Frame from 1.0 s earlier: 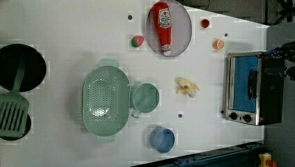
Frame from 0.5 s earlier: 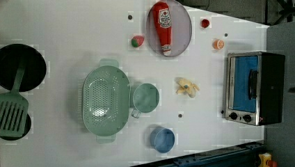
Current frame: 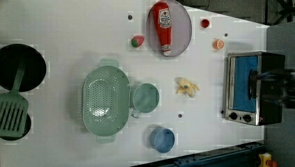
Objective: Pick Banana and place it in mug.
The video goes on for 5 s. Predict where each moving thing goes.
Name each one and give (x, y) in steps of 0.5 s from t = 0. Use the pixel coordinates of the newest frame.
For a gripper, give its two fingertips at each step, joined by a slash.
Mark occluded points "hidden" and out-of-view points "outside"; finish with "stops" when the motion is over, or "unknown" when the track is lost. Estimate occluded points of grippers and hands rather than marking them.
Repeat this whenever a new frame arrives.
peeled toy banana: (187, 87) (187, 87) (187, 87) (187, 87) (187, 87) (189, 87) (217, 90) (257, 85) (226, 94) (181, 110) (152, 105)
black robot gripper: (251, 78)/(262, 97) (204, 92)/(217, 106) (196, 83)/(207, 95) (181, 88)/(193, 99) (182, 86)/(189, 92) (186, 86)/(191, 91) (213, 89)/(218, 93) (251, 84)/(256, 87) (221, 93)/(226, 97) (176, 110)/(181, 114) (148, 104)/(153, 109)

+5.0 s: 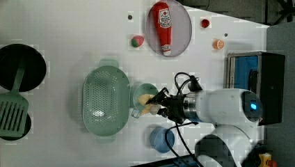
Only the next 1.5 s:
black robot gripper: (146, 103)/(151, 108) (147, 96)/(158, 111) (173, 92)/(186, 111) (192, 89)/(206, 111)

